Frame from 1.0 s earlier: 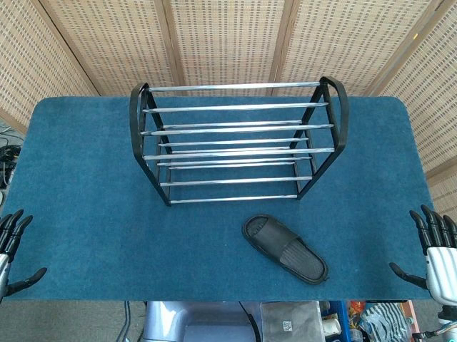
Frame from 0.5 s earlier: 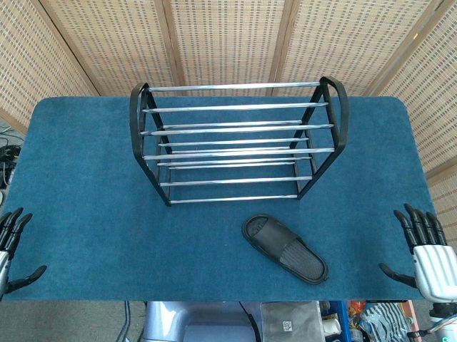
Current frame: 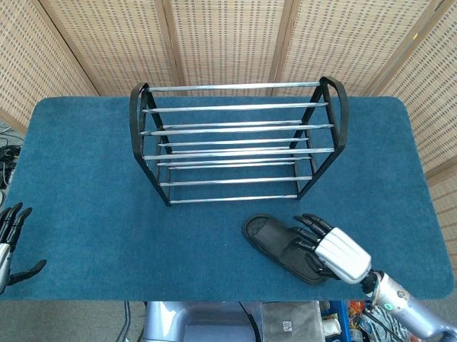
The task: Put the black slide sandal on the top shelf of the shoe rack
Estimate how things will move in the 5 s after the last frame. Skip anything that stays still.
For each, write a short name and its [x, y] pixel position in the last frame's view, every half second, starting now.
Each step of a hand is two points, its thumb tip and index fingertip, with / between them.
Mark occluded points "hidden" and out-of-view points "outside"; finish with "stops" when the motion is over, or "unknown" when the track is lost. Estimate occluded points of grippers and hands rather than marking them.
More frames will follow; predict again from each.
black slide sandal: [285, 249] [285, 249] [285, 249] [292, 251] [316, 261] [327, 256] stops
right robot hand: [307, 256]/[295, 244] [267, 263]/[249, 252] [250, 259]/[231, 249] [261, 247]/[248, 231] [307, 233]/[297, 213] [339, 229]/[333, 212] [325, 236]/[303, 204] [331, 280]/[302, 258] [320, 282]/[292, 261] [312, 282]/[286, 261] [302, 281]/[283, 266]

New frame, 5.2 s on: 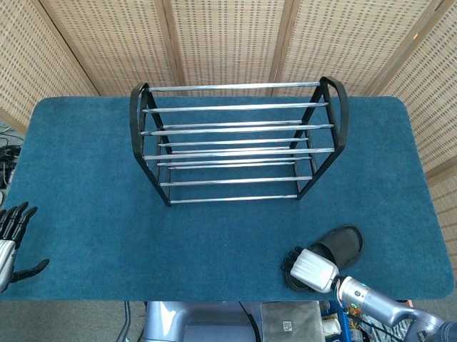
black slide sandal: [325, 257] [323, 259] [328, 242] [318, 240] [295, 229] [274, 204] [266, 173] [268, 138] [254, 137] [247, 139] [248, 140]
left robot hand: [49, 260]/[37, 207] [50, 260]/[39, 208] [50, 259]/[39, 207] [51, 259]/[41, 207] [50, 257]/[39, 205] [48, 254]/[36, 202] [49, 252]/[38, 200] [50, 251]/[39, 199] [50, 251]/[39, 199] [50, 252]/[39, 200] [49, 256]/[37, 203]
right robot hand: [298, 281]/[282, 268] [298, 286]/[280, 278] [301, 277]/[288, 279] [293, 278]/[282, 285] [276, 270]/[264, 279] [260, 245]/[249, 253] [256, 209]/[244, 217] [255, 175]/[244, 182] [273, 177]/[227, 184] [289, 196]/[226, 200] [330, 219]/[288, 203]

